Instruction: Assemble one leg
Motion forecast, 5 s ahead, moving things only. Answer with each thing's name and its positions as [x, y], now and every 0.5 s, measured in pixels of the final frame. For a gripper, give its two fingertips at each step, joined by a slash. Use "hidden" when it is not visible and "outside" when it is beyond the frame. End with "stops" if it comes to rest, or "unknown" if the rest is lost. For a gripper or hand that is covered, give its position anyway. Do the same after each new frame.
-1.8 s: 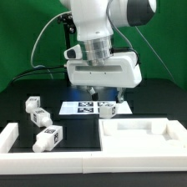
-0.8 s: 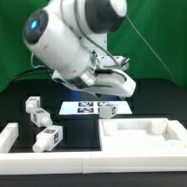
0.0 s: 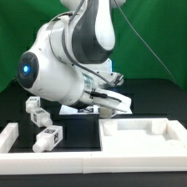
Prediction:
white table leg: [109, 110] [108, 110] [115, 98] [125, 85] [131, 83] [138, 81] [149, 84] [161, 90] [174, 95] [176, 103] [175, 111]
gripper: [100, 103]/[119, 107] [105, 104]/[115, 106] [109, 100]/[117, 101] [120, 80]/[130, 80] [125, 75]/[136, 74] [133, 75]/[146, 73] [145, 76]/[160, 75] [153, 79]/[168, 77] [161, 90]/[176, 89] [165, 93]/[180, 91] [166, 108]/[180, 106]

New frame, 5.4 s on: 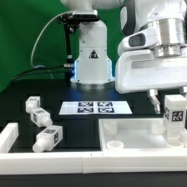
white table leg: [175, 117] [176, 121] [177, 125] stops
gripper: [165, 112]/[179, 111] [168, 114]/[183, 113] [167, 121]/[181, 120] [165, 122]/[183, 120] [156, 111]/outside [157, 118]/outside [166, 118]/outside [170, 117]/[185, 119] [171, 119]/[184, 122] [172, 118]/[179, 123] [168, 117]/outside

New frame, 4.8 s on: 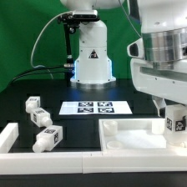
gripper: [168, 118]/[185, 124] [164, 117]/outside [162, 118]/outside [170, 118]/outside [167, 117]/[182, 119] [169, 116]/[176, 119] [164, 115]/outside [161, 116]/outside [165, 117]/outside [171, 116]/[185, 117] [178, 117]/[185, 120]

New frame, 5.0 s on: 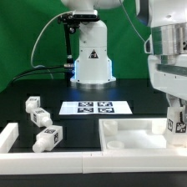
gripper: [178, 117]/[185, 120] [173, 116]/outside [161, 118]/outside [160, 120]/outside [169, 120]/[185, 121] [174, 118]/[182, 122] [170, 117]/[185, 123] [164, 118]/outside [160, 121]/outside [168, 121]/[185, 122] [168, 121]/[183, 123]

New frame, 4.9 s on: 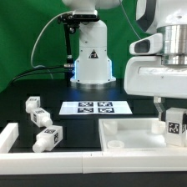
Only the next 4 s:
gripper: [168, 121]/[184, 123] [170, 121]/[178, 123] [170, 121]/[176, 124] [162, 121]/outside [159, 123]/outside [166, 123]/outside [170, 122]/[183, 125] [177, 121]/[180, 125] [176, 121]/[177, 126]

